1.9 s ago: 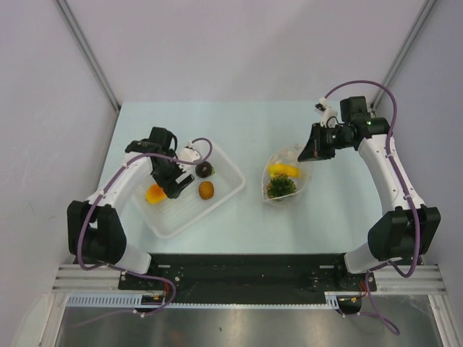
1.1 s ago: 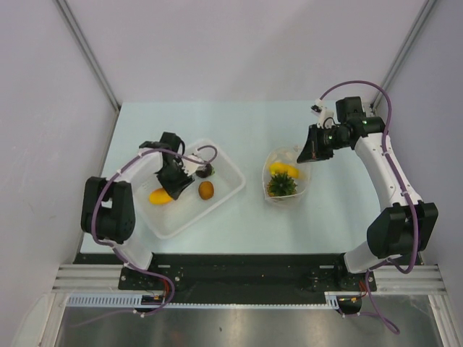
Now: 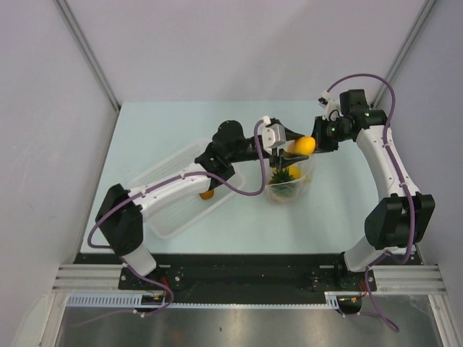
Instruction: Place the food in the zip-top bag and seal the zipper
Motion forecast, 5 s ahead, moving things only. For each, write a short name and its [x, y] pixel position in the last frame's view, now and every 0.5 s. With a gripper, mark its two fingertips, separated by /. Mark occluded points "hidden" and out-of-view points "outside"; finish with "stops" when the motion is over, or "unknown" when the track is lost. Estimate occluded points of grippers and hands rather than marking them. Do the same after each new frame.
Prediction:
yellow-orange mango: [301, 146] [287, 159] [284, 162] [282, 163] [282, 164] [291, 165] stops
dark purple mangosteen: hidden hidden [205, 170] [205, 170] [207, 170] [209, 171] [211, 173] [232, 136] [251, 147] [270, 162] [273, 164]
left gripper: [305, 136]/[309, 157] [296, 123]/[304, 153] [236, 130]/[246, 144] [214, 156]/[209, 169] [214, 165]/[204, 179] [218, 166]/[206, 181] [220, 168]/[210, 183] [233, 129]/[231, 149] [242, 129]/[245, 149] [251, 133]/[258, 153] [220, 179]/[213, 197]

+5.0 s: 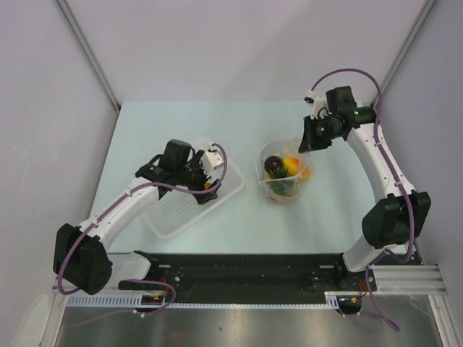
yellow-orange mango: [292, 166] [292, 166] [293, 167] [295, 168] [298, 168] [300, 169] [300, 170] [302, 171] [305, 172] [307, 173] [310, 173]
brown kiwi: [206, 192] [206, 192] [207, 191] [253, 157] [283, 151] [295, 160] [299, 165] [301, 167] [302, 168] [304, 168] [306, 171]
clear zip-top bag with white dots: [283, 171] [283, 171] [284, 172] [286, 172] [288, 173] [290, 174] [291, 175] [291, 176] [293, 179] stops
toy pineapple: [281, 184] [281, 184] [282, 184] [283, 185] [285, 186] [288, 186] [289, 187] [289, 188] stops
yellow toy fruit: [290, 173] [290, 173] [291, 175] [292, 175] [296, 175] [300, 175] stops
left gripper: [218, 181]/[211, 200] [218, 182]/[203, 200] [216, 184]/[205, 199] [254, 149]/[250, 168] [286, 146]/[280, 163] [290, 152]/[282, 168] [291, 152]/[283, 173] [297, 148]/[299, 173] [303, 150]/[306, 176] [312, 161]/[310, 178] [304, 167]/[298, 175]
right gripper: [298, 150]/[300, 153] [298, 150]/[300, 153] [301, 153]/[302, 155] [303, 154]/[304, 156] [305, 155]/[306, 157] [306, 155]/[307, 157] [305, 157]/[307, 159] [306, 159]/[307, 162] [304, 158]/[305, 160] [306, 156]/[308, 158] [308, 156]/[309, 158]

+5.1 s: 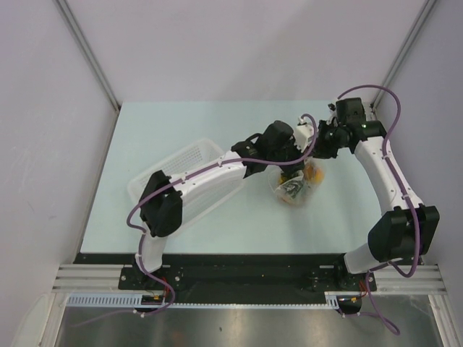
yellow-orange mango: [310, 173] [314, 178] [308, 200] [308, 204] [307, 204] [306, 203] [305, 205] [305, 206] [305, 205] [305, 205] [307, 201]
brown kiwi: [307, 172] [302, 178] [297, 197] [298, 201] [297, 201] [297, 200] [295, 202] [294, 204] [294, 204] [295, 204] [299, 199]
clear zip-top bag with white dots: [297, 179] [292, 182] [285, 196] [286, 198] [287, 198] [288, 197] [287, 200] [287, 202] [287, 201] [289, 201] [289, 197]
toy pineapple: [292, 189] [285, 192] [278, 202] [277, 203] [277, 204] [278, 204] [277, 204] [275, 204] [275, 202] [277, 202] [278, 199]
left gripper: [302, 168]/[296, 174] [293, 171]/[288, 177] [283, 185]/[279, 190] [282, 187]/[279, 192] [284, 182]/[281, 190] [285, 173]/[283, 188] [302, 172]/[297, 186] [308, 178]/[304, 186] [303, 183]/[300, 186] [280, 181]/[278, 184] [260, 178]/[259, 181]
right gripper: [308, 155]/[310, 158] [316, 152]/[337, 161] [323, 169]/[313, 188] [311, 178]/[306, 192] [307, 181]/[304, 189] [306, 183]/[306, 186] [305, 184]/[305, 186] [305, 184]/[305, 187] [305, 184]/[305, 187] [308, 184]/[308, 186] [319, 180]/[319, 182]

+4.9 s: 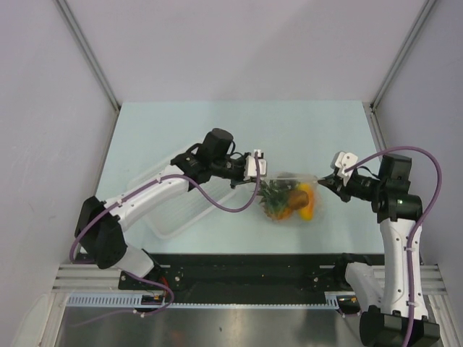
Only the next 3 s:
yellow-orange mango: [306, 202] [309, 196] [311, 184] [310, 164] [305, 181] [305, 186] [305, 186]
dark purple mangosteen: [287, 181] [290, 177] [294, 165] [294, 149] [298, 200] [296, 209] [296, 209]
brown kiwi: [298, 200] [303, 194] [307, 181] [305, 168] hidden hidden hidden
clear zip-top bag with white dots: [289, 198] [291, 193] [295, 180] [295, 161] [294, 191] [288, 202] [288, 202]
toy pineapple: [277, 200] [280, 196] [283, 183] [285, 165] [281, 185] [279, 192] [279, 192]
left gripper: [261, 179]/[260, 181] [254, 173]/[253, 176] [257, 158]/[255, 161] [261, 147]/[260, 151] [265, 203]/[262, 207] [253, 155]/[254, 197] [224, 96]/[234, 124]
right gripper: [318, 180]/[318, 182] [326, 177]/[326, 179] [332, 162]/[332, 164] [328, 161]/[329, 163] [324, 219]/[324, 227] [328, 185]/[330, 208] [307, 148]/[327, 159]

